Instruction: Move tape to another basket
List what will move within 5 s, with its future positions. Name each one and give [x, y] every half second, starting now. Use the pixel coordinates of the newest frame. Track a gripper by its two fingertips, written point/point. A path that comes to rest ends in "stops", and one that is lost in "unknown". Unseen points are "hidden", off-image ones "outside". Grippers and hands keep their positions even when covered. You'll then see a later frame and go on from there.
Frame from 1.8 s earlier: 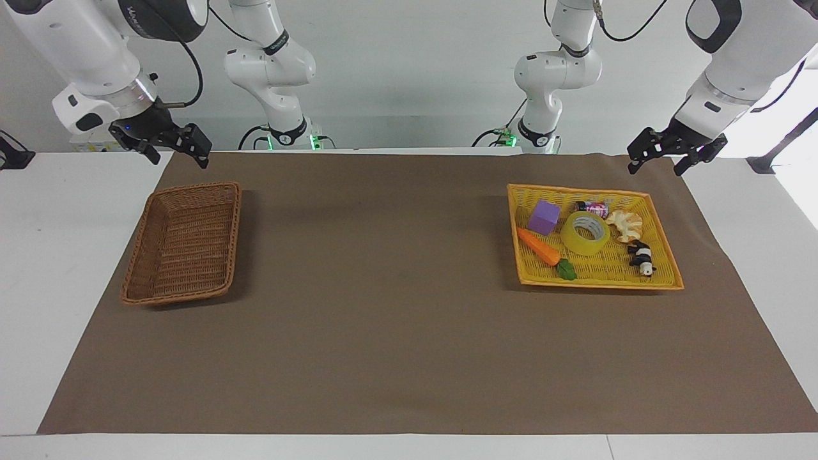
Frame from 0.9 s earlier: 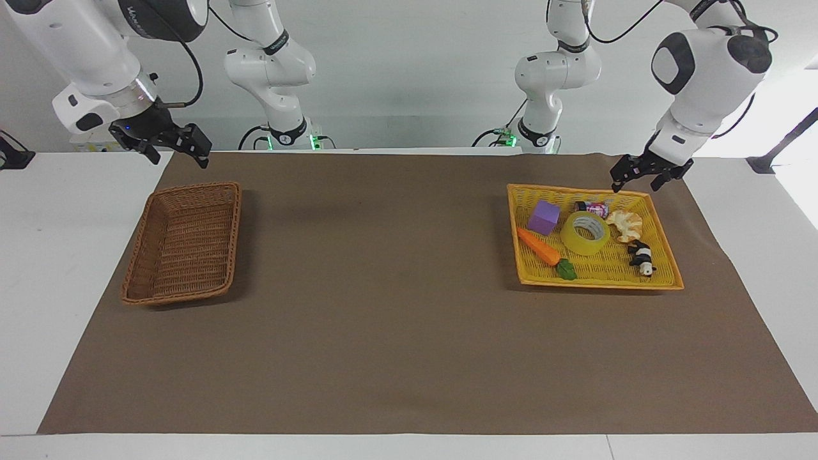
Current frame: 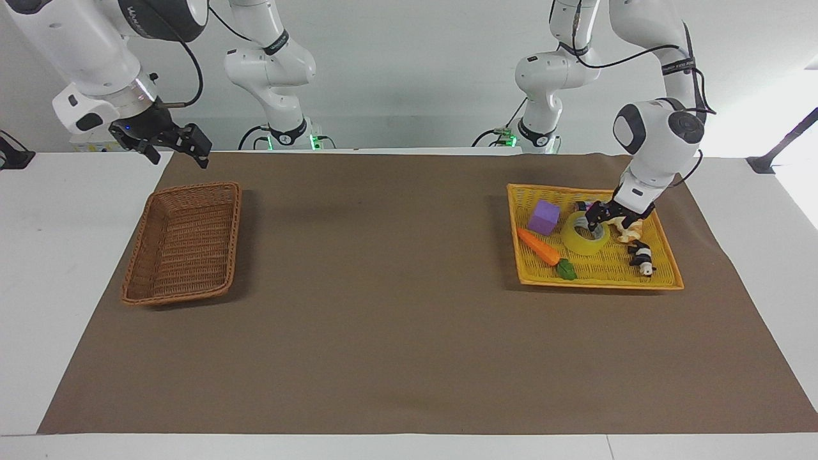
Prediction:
yellow tape roll: [585, 233] [585, 233] [585, 233] [588, 228] [525, 207] [429, 174] [394, 160] [380, 156] stops
robot's left gripper: [593, 230]/[624, 227] [587, 235]/[614, 233] [584, 238]/[605, 237] [601, 235]/[608, 235] [548, 218]/[554, 218] [429, 184]/[435, 187] [396, 170]/[402, 173] [386, 169]/[393, 172] stops
robot's right gripper: [159, 160]/[204, 164] [159, 160]/[204, 164] [159, 160]/[204, 164] [159, 160]/[204, 164] [160, 160]/[205, 164] [201, 168]/[239, 154] [256, 161]/[284, 137] [308, 163]/[333, 137] [334, 165]/[357, 143] [349, 158]/[373, 137] [352, 157]/[376, 136]

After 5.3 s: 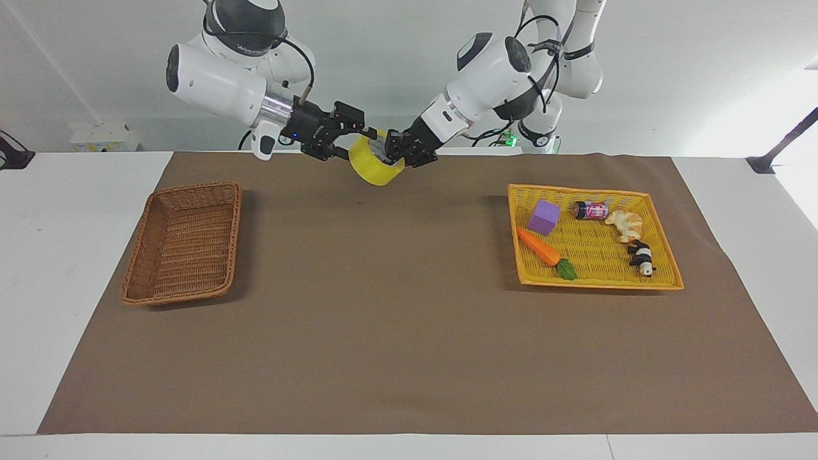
yellow tape roll: [377, 156] [377, 156] [377, 156] [372, 159] [364, 163] [300, 179] [234, 202] [197, 218] [192, 225] [199, 231] [197, 236]
robot's left gripper: [384, 169]/[391, 171] [384, 169]/[390, 171] [384, 169]/[391, 171] [385, 169]/[392, 171] [413, 133]/[444, 144] [542, 168]/[578, 167] [683, 168]/[713, 160] [682, 174]/[715, 167] [660, 178]/[696, 174] [631, 180]/[671, 179] [611, 175]/[652, 177]
robot's right gripper: [353, 156]/[375, 136] [355, 155]/[376, 136] [358, 155]/[373, 142] [359, 155]/[373, 142] [352, 159]/[366, 146] [287, 172]/[297, 161] [214, 201]/[222, 190] [179, 222]/[185, 210] [175, 230]/[181, 217] [186, 235]/[192, 222] [176, 244]/[188, 223]

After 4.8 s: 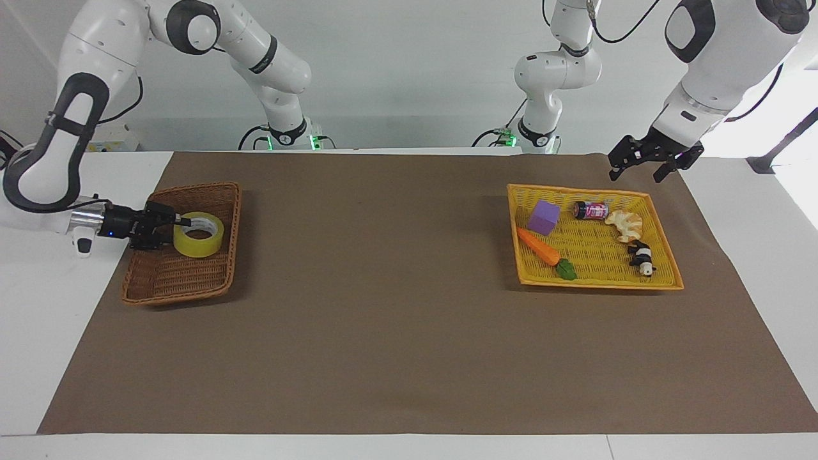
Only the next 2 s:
robot's left gripper: [616, 178]/[657, 179] [616, 167]/[658, 169] [601, 167]/[644, 170] stops
robot's right gripper: [183, 239]/[191, 224] [162, 249]/[179, 226] [144, 223]/[181, 203] [136, 166]/[180, 162] [157, 157]/[203, 157]

